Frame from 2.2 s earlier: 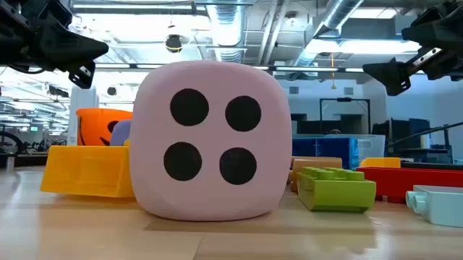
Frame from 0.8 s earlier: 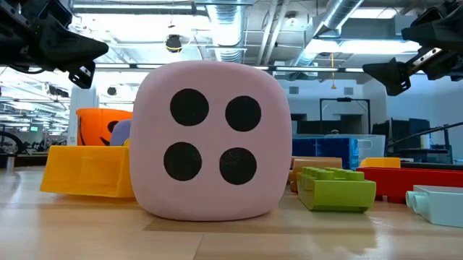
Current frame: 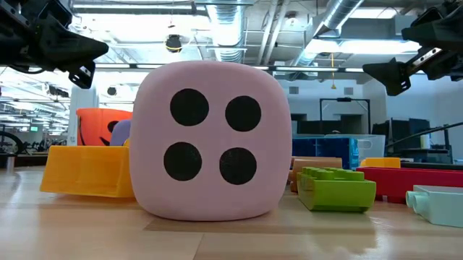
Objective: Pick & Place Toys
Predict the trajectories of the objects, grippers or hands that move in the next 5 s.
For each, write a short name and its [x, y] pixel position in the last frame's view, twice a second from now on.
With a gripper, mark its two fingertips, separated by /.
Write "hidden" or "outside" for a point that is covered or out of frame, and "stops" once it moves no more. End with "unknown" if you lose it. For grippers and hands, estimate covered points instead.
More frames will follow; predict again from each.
robot's left gripper: [110, 50]/[110, 50] [117, 44]/[117, 44] [117, 44]/[117, 44] [117, 44]/[117, 44] [117, 44]/[117, 44] [117, 44]/[117, 44] [117, 44]/[117, 44] [117, 44]/[117, 44] [117, 44]/[117, 44] [117, 44]/[117, 44] [117, 21]/[117, 21]
robot's right gripper: [400, 38]/[363, 70] [400, 38]/[363, 70] [400, 38]/[363, 70] [400, 38]/[363, 70] [400, 38]/[363, 70] [400, 38]/[363, 70] [400, 37]/[363, 70] [400, 37]/[363, 70] [397, 27]/[361, 61] outside/[367, 17] outside/[362, 39]

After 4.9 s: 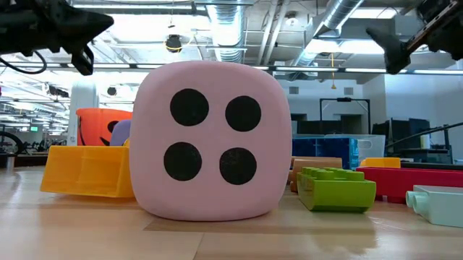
robot's left gripper: [116, 22]/[116, 22] [117, 21]/[117, 21] [121, 29]/[121, 29] [125, 33]/[125, 33] [133, 41]/[133, 41] [138, 51]/[138, 51] stops
robot's right gripper: outside/[365, 31] [355, 63]/[354, 93] [341, 75]/[347, 101] [333, 69]/[342, 92] [320, 88]/[331, 106] [293, 130]/[311, 135] [289, 159]/[312, 157] [292, 162]/[314, 164] [292, 162]/[313, 162] [294, 161]/[310, 160] [286, 152]/[302, 155]

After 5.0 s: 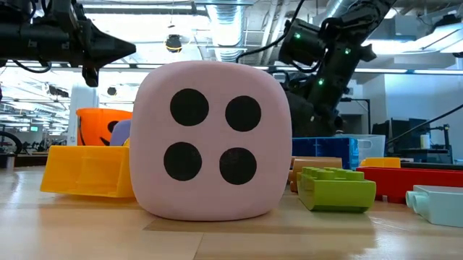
robot's right gripper: [286, 152]/[302, 155] [283, 131]/[297, 135] [285, 159]/[299, 161] [279, 158]/[292, 163] [267, 141]/[277, 150] [270, 145]/[280, 149] [266, 144]/[283, 151] [273, 151]/[289, 156] [282, 160]/[296, 162] [285, 165]/[300, 166] [276, 182]/[288, 181]

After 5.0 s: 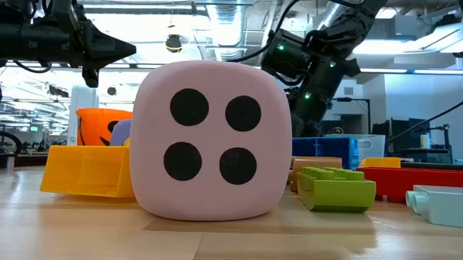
robot's right gripper: [276, 182]/[288, 181] [255, 117]/[268, 123] [282, 98]/[300, 98] [266, 87]/[287, 85] [274, 44]/[299, 41] [328, 76]/[362, 87] [362, 124]/[403, 133] [375, 153]/[418, 158] [361, 159]/[395, 165] [365, 166]/[394, 169] [368, 165]/[381, 167]

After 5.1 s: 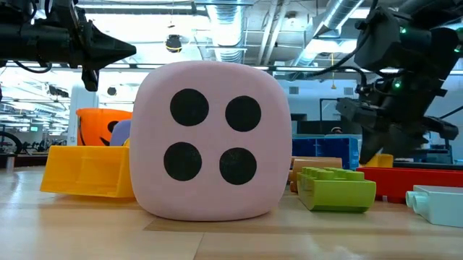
blue toy brick: [323, 154] [323, 154] [323, 154] [323, 154] [323, 154] [318, 148] [297, 118] [276, 88] [280, 98] [291, 118] [302, 139]
lime green toy brick: [336, 190] [336, 190] [336, 190] [336, 190] [336, 190] [336, 191] [339, 194] [341, 197] stops
brown toy brick: [315, 175] [315, 175] [315, 175] [315, 175] [315, 175] [316, 175] [318, 176] [320, 176] [323, 176] [325, 176] [328, 176]
robot's left gripper: [138, 52]/[138, 52] [138, 52]/[138, 52] [138, 52]/[138, 52] [138, 57]/[138, 57] [138, 58]/[138, 58] [138, 58]/[138, 58] [140, 64]/[140, 64] stops
robot's right gripper: [363, 162]/[376, 164] [304, 99]/[314, 102] [288, 97]/[298, 98] [262, 88]/[279, 94] [272, 38]/[285, 58] [286, 38]/[296, 76] [288, 177]/[310, 188] [254, 108]/[272, 116] [264, 56]/[283, 57] [273, 90]/[291, 88] [274, 99]/[295, 97]

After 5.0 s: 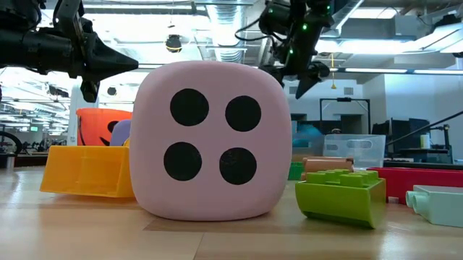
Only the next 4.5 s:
brown toy brick: [328, 176] [330, 176] [333, 176] [335, 176] [335, 176] [335, 176] [334, 176] [331, 176] [319, 176] [313, 176]
robot's left gripper: [140, 66]/[140, 66] [140, 66]/[140, 66] [141, 57]/[141, 57] [141, 49]/[138, 40] [155, 34]/[151, 19] [182, 54]/[185, 44] [186, 79]/[190, 74] [186, 93]/[188, 88] stops
robot's right gripper: [274, 99]/[295, 97] [257, 51]/[280, 51] [282, 33]/[310, 38] [314, 96]/[338, 84] [347, 57]/[367, 62] [369, 51]/[357, 78] [324, 109]/[327, 120] [303, 167]/[305, 166] [299, 183]/[302, 183] [289, 187]/[294, 184]

